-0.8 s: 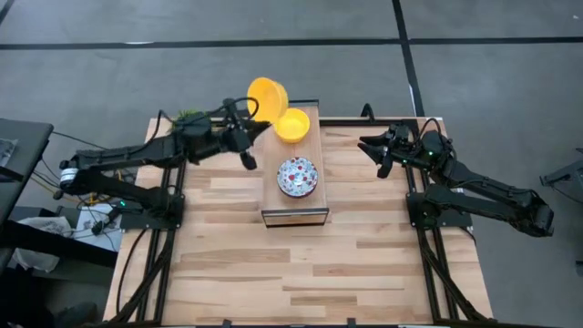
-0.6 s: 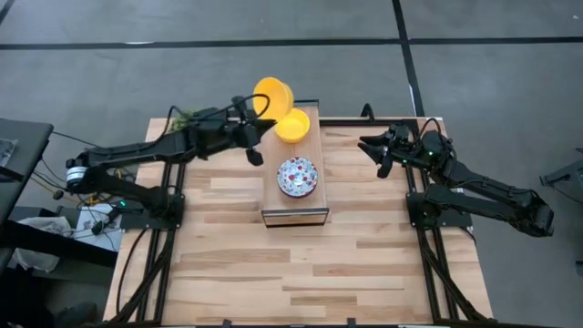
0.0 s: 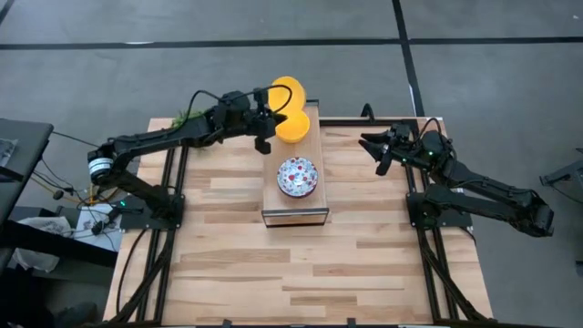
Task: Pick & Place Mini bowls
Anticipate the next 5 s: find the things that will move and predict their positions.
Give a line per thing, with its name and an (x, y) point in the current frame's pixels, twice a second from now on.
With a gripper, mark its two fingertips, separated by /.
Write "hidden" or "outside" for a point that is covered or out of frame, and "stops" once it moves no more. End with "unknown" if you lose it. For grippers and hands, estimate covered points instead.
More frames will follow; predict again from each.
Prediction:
yellow mini bowl: (287, 97) (289, 109) (294, 109) (292, 115) (292, 118) (292, 121) stops
robot's left gripper: (287, 116)/(287, 116) (285, 129)/(285, 129) (288, 127)/(288, 127) (285, 131)/(284, 131) (285, 135)/(285, 136) (285, 136)/(285, 136) (286, 136)/(285, 137) (285, 130)/(283, 134) (273, 118)/(273, 123) (242, 129)/(243, 134) (238, 157)/(238, 161)

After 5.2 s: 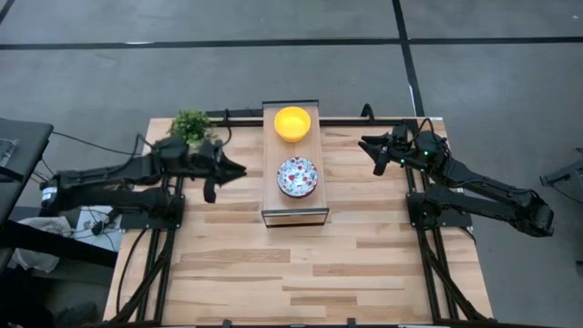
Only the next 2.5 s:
robot's left gripper: (246, 168)/(246, 172) (236, 179)/(235, 183) (221, 182)/(220, 186) (223, 186)/(222, 190) (227, 180)/(226, 183) (226, 181)/(226, 185)
robot's right gripper: (358, 142)/(361, 137) (358, 142)/(361, 137) (366, 142)/(369, 137) (365, 150)/(367, 145) (367, 146)/(370, 141) (373, 157)/(376, 151)

